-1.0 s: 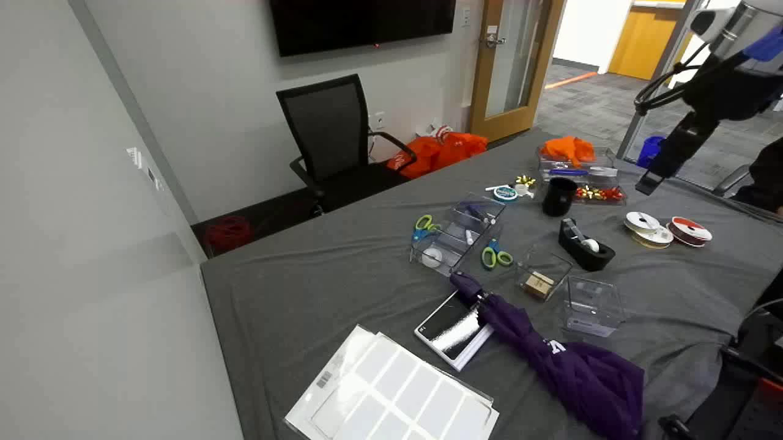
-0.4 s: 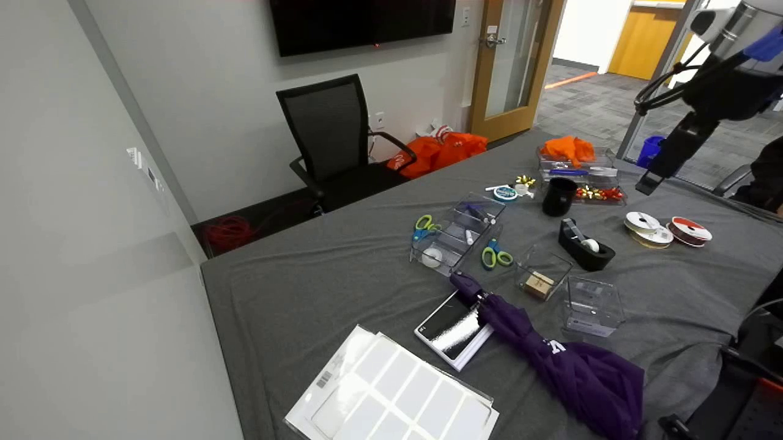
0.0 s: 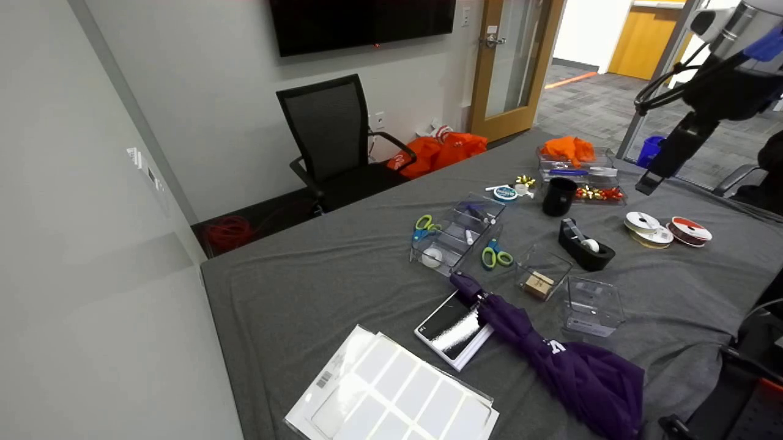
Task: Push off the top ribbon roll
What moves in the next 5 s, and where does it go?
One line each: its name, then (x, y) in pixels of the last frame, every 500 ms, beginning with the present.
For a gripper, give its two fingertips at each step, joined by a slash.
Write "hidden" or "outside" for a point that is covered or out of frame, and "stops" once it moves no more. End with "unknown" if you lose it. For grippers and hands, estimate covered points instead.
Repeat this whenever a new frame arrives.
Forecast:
gripper: (663, 160)/(644, 186) (665, 159)/(642, 185) (668, 154)/(638, 178) (667, 167)/(636, 185) (664, 168)/(633, 186) (642, 181)/(610, 194) (637, 181)/(601, 190) (634, 187)/(599, 197) (632, 186)/(597, 195) (638, 194)/(606, 204) (639, 221)/(608, 228)

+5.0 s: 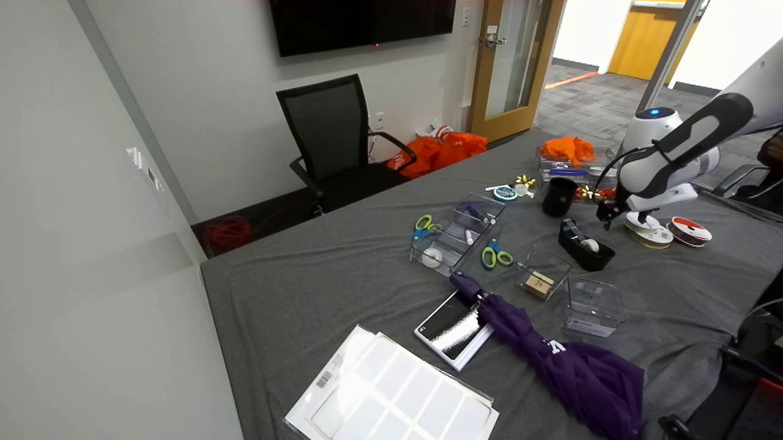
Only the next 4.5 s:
white spool of gold ribbon: (641, 222) (636, 220) (631, 217) stops
gripper: (639, 221)/(608, 228) (631, 219)/(601, 226) (642, 216)/(612, 225) (650, 214)/(619, 225) (644, 216)/(623, 224) (635, 219)/(629, 221) (633, 219)/(633, 219) (638, 217)/(629, 220) (641, 211)/(619, 221) (642, 199)/(621, 212)

